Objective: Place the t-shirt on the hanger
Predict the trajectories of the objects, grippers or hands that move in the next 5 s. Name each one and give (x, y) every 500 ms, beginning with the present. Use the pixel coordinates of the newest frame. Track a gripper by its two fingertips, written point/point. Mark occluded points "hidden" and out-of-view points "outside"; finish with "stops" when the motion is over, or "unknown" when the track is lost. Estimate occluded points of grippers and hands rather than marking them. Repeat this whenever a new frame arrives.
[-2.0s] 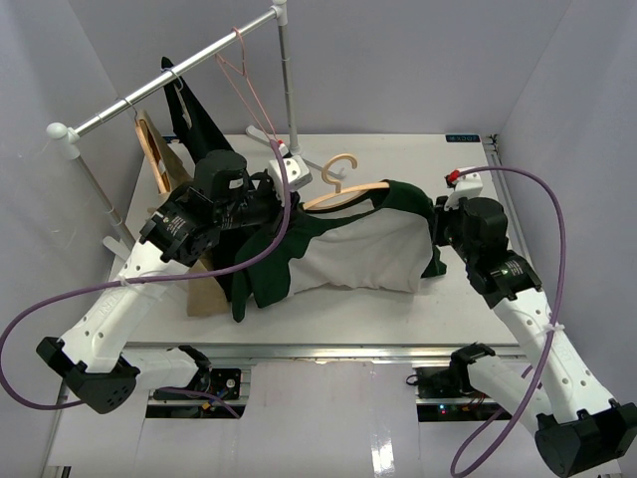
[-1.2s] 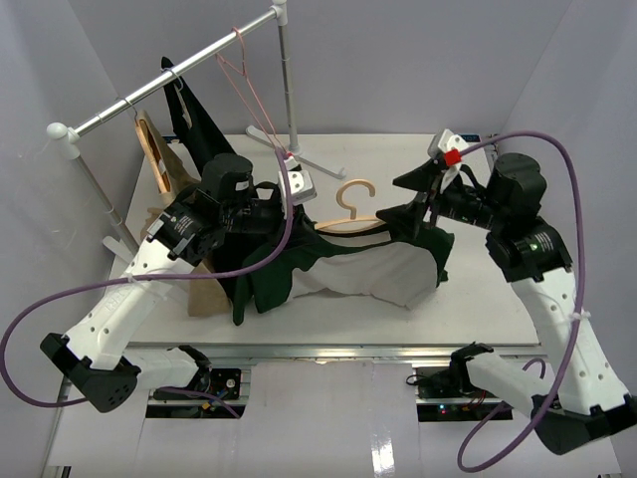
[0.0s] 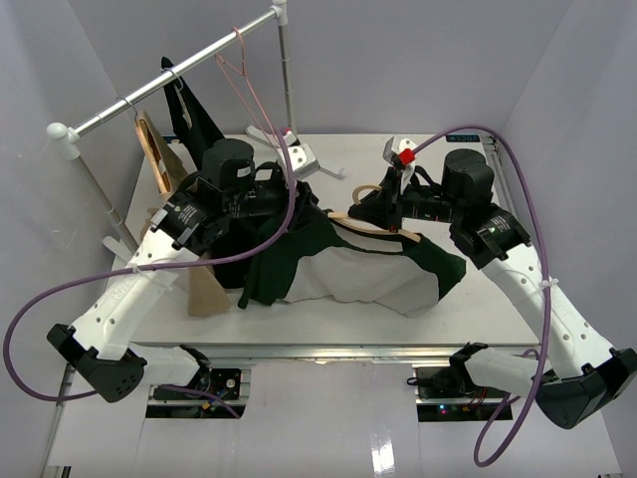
green and white t-shirt: (352, 265) (369, 254) (375, 251) (376, 251) (378, 254) (376, 255) (377, 257) (378, 258) (372, 256) (365, 257) (363, 263)
light wooden hanger: (372, 223) (386, 212) (393, 209) (395, 210) (397, 212) (397, 216) (390, 217) (385, 209) (376, 205) (371, 207) (368, 211)
robot's left gripper: (319, 202)/(326, 214) (283, 202)/(294, 215) (278, 205)/(290, 214) (292, 201)/(303, 209) (302, 208)/(302, 208) (289, 193)/(289, 193) (289, 186)/(289, 187) (297, 168)/(310, 180) (316, 177)/(324, 201) (326, 199)/(330, 223) (338, 226)/(338, 229)
robot's right gripper: (348, 210)/(349, 208) (362, 194)/(363, 192) (369, 190)/(369, 188) (371, 190)/(372, 189) (373, 191)/(374, 190) (378, 197)/(379, 196) (374, 209)/(374, 208) (368, 199)/(369, 198) (355, 196)/(356, 195) (352, 201)/(352, 200) (348, 205)/(349, 204)

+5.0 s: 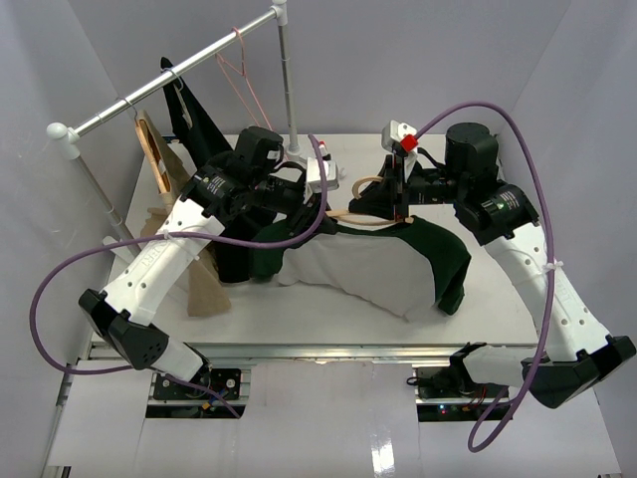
green and white t-shirt: (363, 262) (357, 277) (330, 271) (297, 258) (277, 240) (270, 227) (266, 210) (261, 197) (257, 185) (255, 183) (252, 181)
light wooden hanger: (368, 210) (358, 226) (311, 221) (267, 215) (241, 187) (231, 143) (219, 118) (212, 104) (208, 88) stops
robot's left gripper: (338, 226)/(338, 229) (330, 241)/(331, 246) (291, 247)/(294, 250) (250, 241)/(255, 242) (242, 193)/(247, 192) (235, 158)/(240, 156) (231, 139)/(236, 137) (221, 131)/(227, 129) (214, 112)/(220, 110) (214, 113)/(219, 111) (209, 113)/(214, 111)
robot's right gripper: (348, 205)/(349, 204) (347, 216)/(350, 199) (373, 204)/(399, 173) (391, 197)/(424, 170) (396, 200)/(430, 174) (395, 198)/(431, 174) (395, 198)/(431, 174) (397, 200)/(433, 175) (395, 210)/(429, 186) stops

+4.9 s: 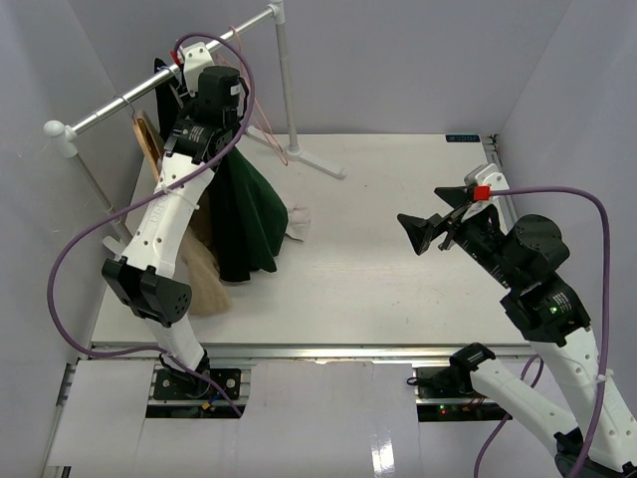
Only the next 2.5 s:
light wooden hanger: (207, 86) (208, 90) (211, 92) (211, 93) (209, 96) (216, 96)
robot's left gripper: (207, 113)/(212, 110) (215, 115)/(220, 113) (209, 116)/(225, 110) (213, 104)/(241, 97) (217, 108)/(248, 104) (241, 134)/(269, 136)

